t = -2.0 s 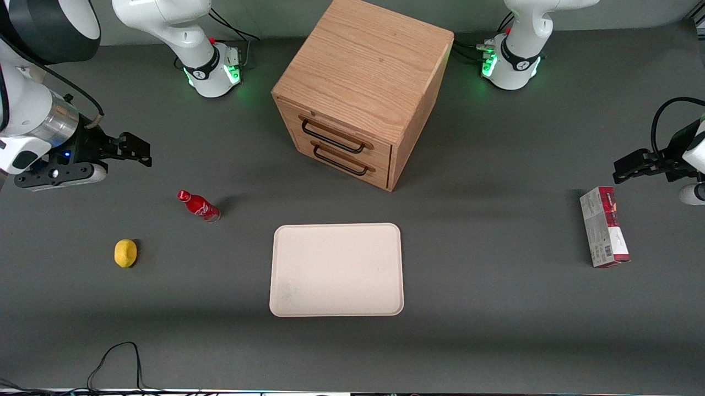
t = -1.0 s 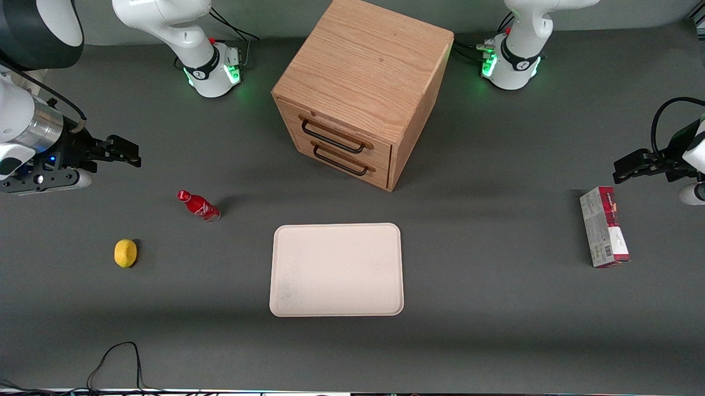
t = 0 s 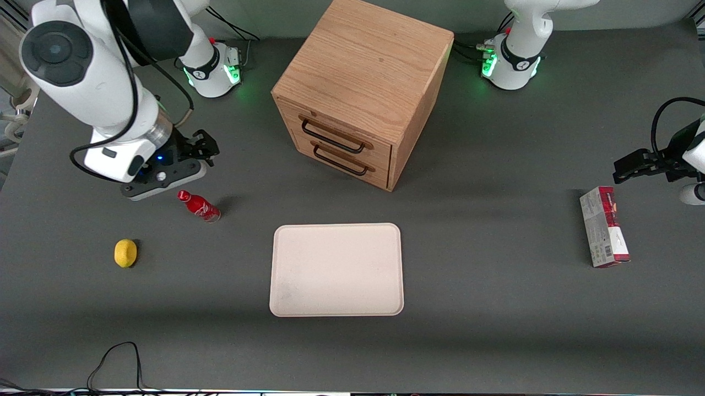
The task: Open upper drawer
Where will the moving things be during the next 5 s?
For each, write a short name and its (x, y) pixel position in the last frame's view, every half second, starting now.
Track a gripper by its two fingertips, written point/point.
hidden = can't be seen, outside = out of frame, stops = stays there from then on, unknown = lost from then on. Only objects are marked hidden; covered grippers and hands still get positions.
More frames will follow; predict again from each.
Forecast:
gripper: (167, 178)/(209, 163) (212, 179)/(247, 156) (275, 173)/(299, 143) (291, 173)/(311, 142) (297, 170)/(315, 139) (306, 167)/(324, 136) (311, 167)/(327, 137) (315, 170)/(332, 139) (320, 173)/(335, 142) (320, 175)/(334, 144) (313, 183)/(326, 151)

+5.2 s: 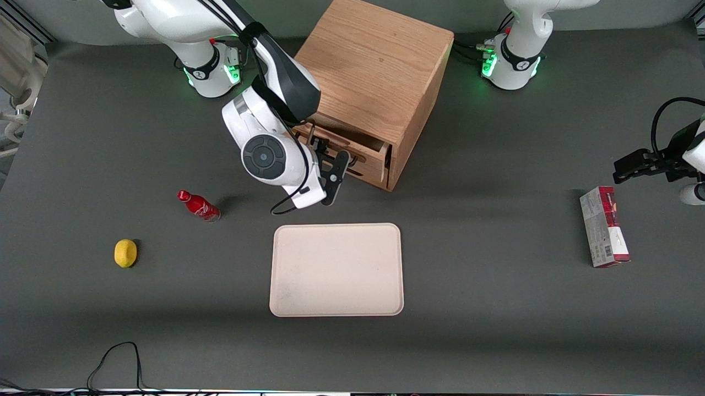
wooden upper drawer with black handle: (348, 106) (345, 110) (342, 116) (340, 120) (338, 125) (335, 131) (331, 137) (328, 143) (324, 151) (320, 159) (318, 164)
gripper: (312, 184)/(324, 153) (311, 188)/(324, 156) (307, 194)/(319, 162) (304, 199)/(317, 167) (306, 206)/(319, 174) (298, 214)/(312, 182) (295, 221)/(309, 189) (289, 230)/(304, 198) (282, 240)/(298, 208) (277, 247)/(294, 216) (273, 252)/(291, 222)

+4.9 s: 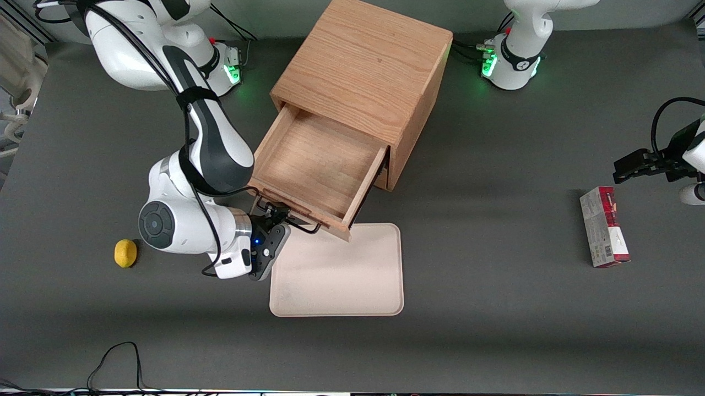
wooden upper drawer with black handle: (318, 163) (316, 167) (314, 171) (313, 173) (312, 176) stops
gripper: (274, 251)/(291, 220) (272, 257)/(289, 226) (269, 259)/(287, 229) (266, 264)/(284, 234) (260, 268)/(279, 239) (261, 267)/(280, 237) (256, 267)/(274, 235) (213, 254)/(235, 223) (150, 200)/(181, 178) (123, 175)/(158, 165) (105, 176)/(143, 167)

